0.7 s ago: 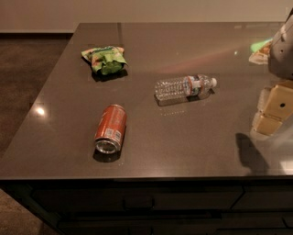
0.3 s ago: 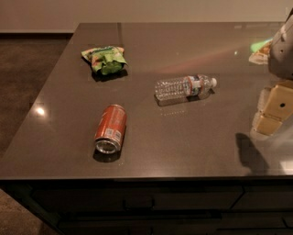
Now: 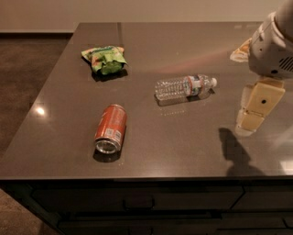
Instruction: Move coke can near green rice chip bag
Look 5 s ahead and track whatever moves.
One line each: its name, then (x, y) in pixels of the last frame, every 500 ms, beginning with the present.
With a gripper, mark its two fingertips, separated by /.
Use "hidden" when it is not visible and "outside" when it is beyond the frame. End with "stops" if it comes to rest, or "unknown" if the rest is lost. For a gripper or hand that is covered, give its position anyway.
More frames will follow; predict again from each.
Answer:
red coke can: (111, 129) (111, 129) (111, 129) (111, 129) (111, 129) (111, 129) (111, 129) (111, 129) (111, 129) (104, 123) (100, 112)
robot gripper: (242, 134)/(231, 58) (217, 131)/(200, 59) (196, 131)/(173, 63) (178, 134)/(148, 70) (165, 138)/(128, 80) (153, 141)/(110, 89) (146, 141)/(97, 95) (140, 140)/(90, 102) (130, 138)/(89, 110) (119, 128)/(98, 110) (115, 116)/(101, 99)

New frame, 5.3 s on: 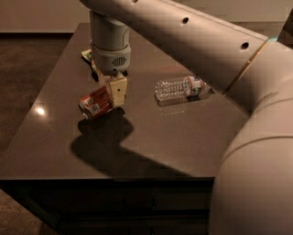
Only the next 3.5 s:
red coke can: (100, 101) (101, 97) (103, 94) (109, 82) (115, 76) (121, 74) (125, 73) (127, 75)
robot gripper: (115, 106)/(103, 90) (115, 103)/(103, 86) (117, 100)/(106, 83) (121, 89)/(113, 72) (126, 84)/(121, 67) (132, 82)/(128, 65) (136, 81)/(133, 64) (137, 87)/(133, 59)

